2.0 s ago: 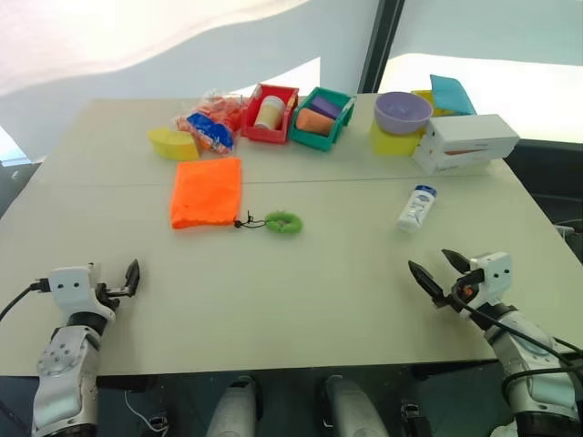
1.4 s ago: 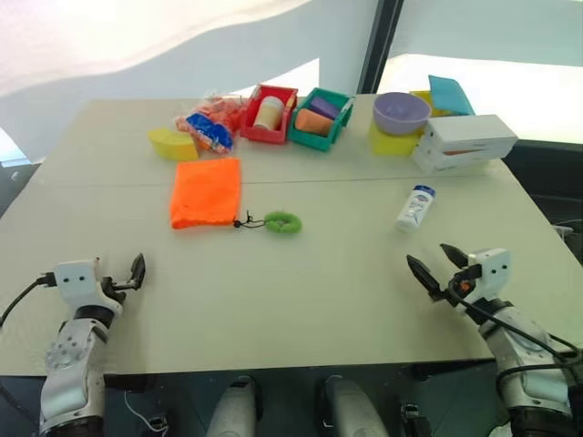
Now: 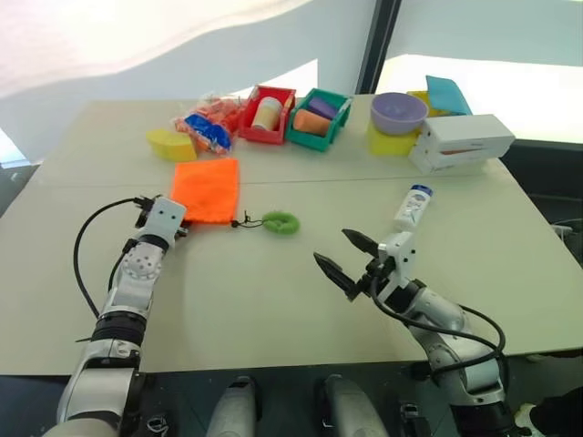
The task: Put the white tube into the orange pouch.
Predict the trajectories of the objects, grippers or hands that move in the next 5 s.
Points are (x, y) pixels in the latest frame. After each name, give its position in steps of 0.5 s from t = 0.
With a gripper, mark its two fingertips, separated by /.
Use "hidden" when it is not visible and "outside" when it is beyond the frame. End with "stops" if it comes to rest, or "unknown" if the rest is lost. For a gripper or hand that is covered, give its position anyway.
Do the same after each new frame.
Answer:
orange drawstring pouch: (207, 192) (205, 192) (209, 227) (214, 239) (211, 244) (212, 244) (203, 239) (199, 239) (196, 241) (201, 240) (205, 243)
white tube with blue cap: (416, 208) (416, 208) (416, 208) (415, 208) (414, 208) (411, 205) (274, 259) (250, 285) (239, 279) (243, 263) (239, 261)
green fuzzy ring: (283, 222) (279, 222) (282, 222) (279, 223) (278, 224) (278, 224) (277, 226) (272, 227) stops
left gripper: (160, 196)/(192, 220) (179, 207)/(188, 219) (221, 248)/(229, 252) (223, 259)/(229, 262) (206, 267)/(211, 270) (209, 266)/(214, 269) (189, 257)/(195, 260) (187, 254)/(191, 257) (193, 258)/(196, 260) (209, 258)/(212, 261) (218, 261)/(221, 263)
right gripper: (313, 252)/(342, 229) (317, 252)/(346, 230) (368, 213)/(404, 201) (386, 212)/(419, 206) (399, 215)/(426, 216) (404, 208)/(420, 208) (280, 276)/(293, 256) (258, 299)/(269, 276) (247, 293)/(258, 271) (248, 278)/(260, 258) (245, 276)/(259, 253)

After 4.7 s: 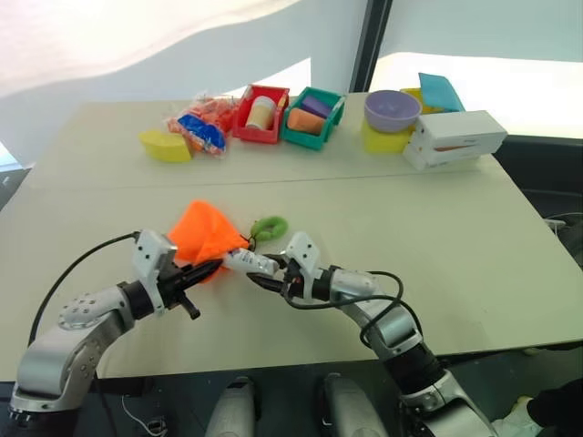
orange drawstring pouch: (204, 239) (206, 246) (207, 252) (208, 258) (203, 259) (204, 259) (201, 261) (199, 264) (199, 264) (203, 265) (212, 270)
white tube with blue cap: (242, 260) (237, 262) (231, 264) (225, 266) (220, 270) (219, 270) (218, 270) (215, 274) (214, 277) (216, 277) (224, 277)
green fuzzy ring: (270, 229) (269, 229) (269, 230) (268, 233) (263, 239) (263, 239) (263, 239) (260, 242) (259, 246) (277, 247) (309, 245)
left gripper: (220, 259)/(223, 261) (216, 262)/(220, 265) (213, 266)/(217, 268) (205, 269)/(209, 271) (186, 268)/(190, 271) (202, 266)/(207, 269) (207, 274)/(211, 277) (193, 293)/(202, 302) (186, 280)/(204, 297) (198, 263)/(215, 285) (228, 251)/(240, 278)
right gripper: (246, 274)/(260, 255) (244, 277)/(259, 252) (242, 281)/(258, 250) (244, 279)/(257, 250) (253, 269)/(255, 264) (232, 285)/(236, 280) (233, 267)/(237, 262) (257, 259)/(262, 250) (251, 262)/(258, 247) (271, 261)/(277, 249) (307, 258)/(312, 250)

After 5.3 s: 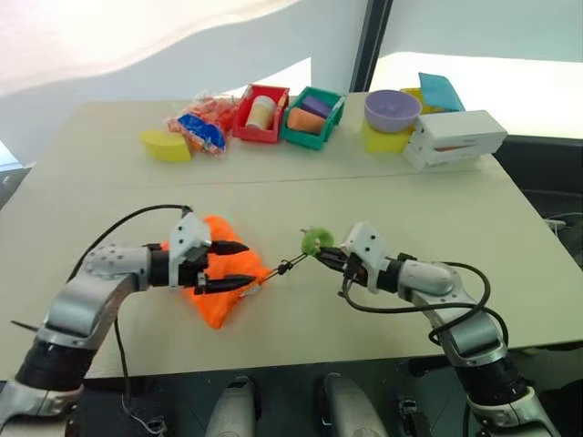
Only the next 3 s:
left gripper: (250, 249)/(257, 278) (268, 255)/(270, 282) (287, 261)/(283, 286) (283, 267)/(281, 277) (248, 249)/(253, 263) (204, 227)/(219, 246) (169, 223)/(193, 239)
right gripper: (314, 255)/(320, 248) (312, 254)/(318, 246) (311, 252)/(317, 245) (306, 250)/(312, 242) (320, 246)/(330, 234) (337, 246)/(353, 229) (350, 252)/(367, 235)

